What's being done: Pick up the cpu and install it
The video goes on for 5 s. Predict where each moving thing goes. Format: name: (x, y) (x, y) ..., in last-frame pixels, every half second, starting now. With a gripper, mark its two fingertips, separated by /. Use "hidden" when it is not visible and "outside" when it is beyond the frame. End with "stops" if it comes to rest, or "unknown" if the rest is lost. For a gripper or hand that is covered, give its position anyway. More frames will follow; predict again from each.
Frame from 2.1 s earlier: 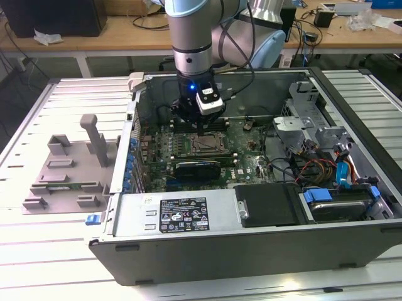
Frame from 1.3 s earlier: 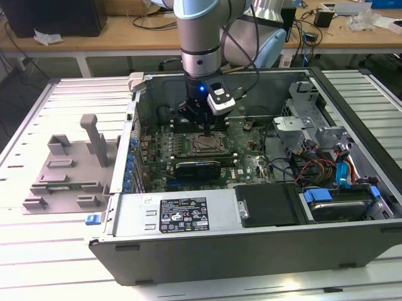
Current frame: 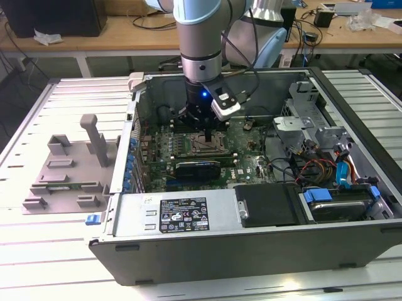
gripper: (208, 140)/(208, 140) (209, 134)/(208, 134) (209, 132)/(209, 132) (209, 131)/(209, 131) (209, 131)/(209, 131) (209, 131)/(209, 131) (209, 132)/(209, 132) (209, 134)/(209, 134) (209, 139)/(209, 139) (208, 143)/(208, 143) (207, 146)/(207, 146)

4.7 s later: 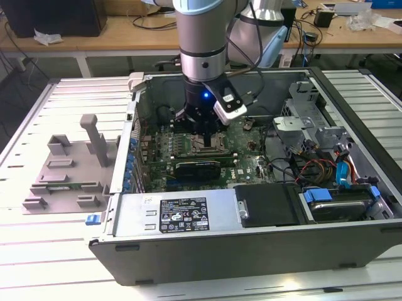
gripper: (207, 145)/(207, 145) (207, 146)/(207, 146) (207, 146)/(207, 146) (207, 146)/(207, 146) (206, 147)/(205, 147) (201, 148)/(201, 148) (196, 150)/(196, 150) (194, 152)/(194, 152) stops

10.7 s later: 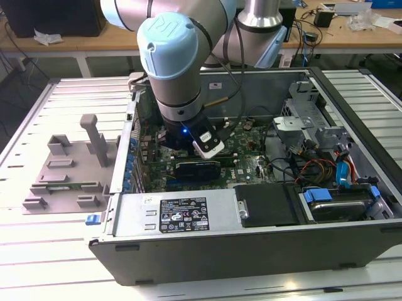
gripper: (191, 152)/(191, 152) (191, 152)/(190, 152) (190, 153)/(190, 153) (190, 150)/(190, 150) (191, 142)/(190, 142) (190, 146)/(189, 146) (197, 146)/(197, 146) (206, 144)/(206, 144) (209, 139)/(209, 139) (209, 135)/(209, 135) (209, 134)/(209, 134)

